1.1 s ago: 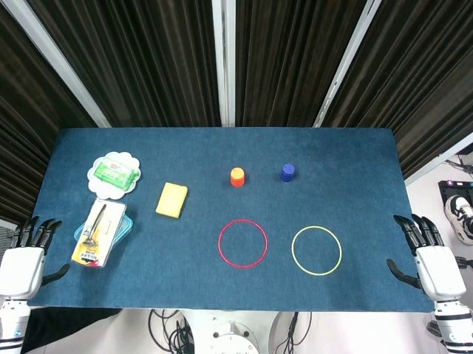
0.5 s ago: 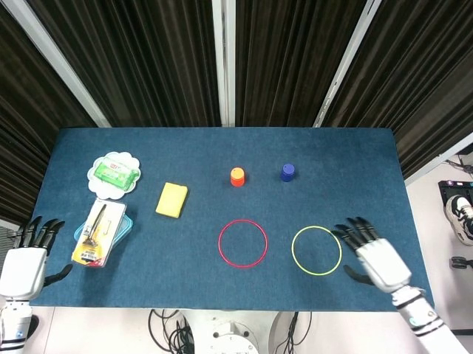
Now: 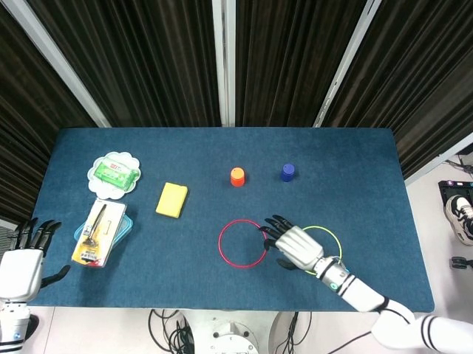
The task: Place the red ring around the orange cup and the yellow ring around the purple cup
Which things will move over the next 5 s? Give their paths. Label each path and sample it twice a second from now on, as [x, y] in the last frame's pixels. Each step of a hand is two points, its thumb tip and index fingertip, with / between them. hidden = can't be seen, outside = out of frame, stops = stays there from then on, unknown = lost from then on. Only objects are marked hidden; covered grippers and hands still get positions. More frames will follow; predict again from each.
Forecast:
red ring: [242, 243] [242, 243] [243, 243] [256, 232] [258, 197] [248, 176] [246, 175] [251, 176] stops
right robot hand: [277, 260]/[266, 249] [268, 259]/[261, 254] [265, 257]/[262, 255] [266, 248]/[266, 246] [268, 218]/[269, 216] [260, 198]/[258, 194] [260, 204]/[252, 190] [270, 214]/[258, 193] [315, 235]/[302, 212] [343, 266]/[333, 251] [338, 271]/[333, 264]

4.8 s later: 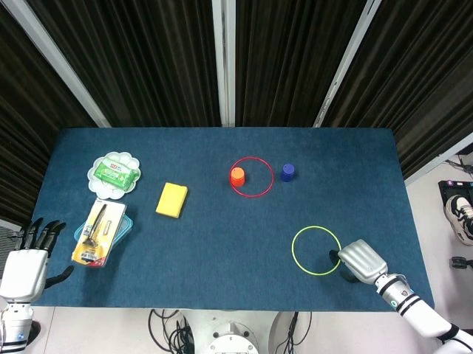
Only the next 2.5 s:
yellow ring: [316, 251] [315, 250] [318, 237] [308, 197] [296, 172] [288, 173]
right robot hand: [341, 273]/[334, 264] [335, 269]/[331, 264] [333, 258]/[331, 255] [321, 220]/[319, 216] [309, 194]/[306, 190] [306, 196]/[298, 179]

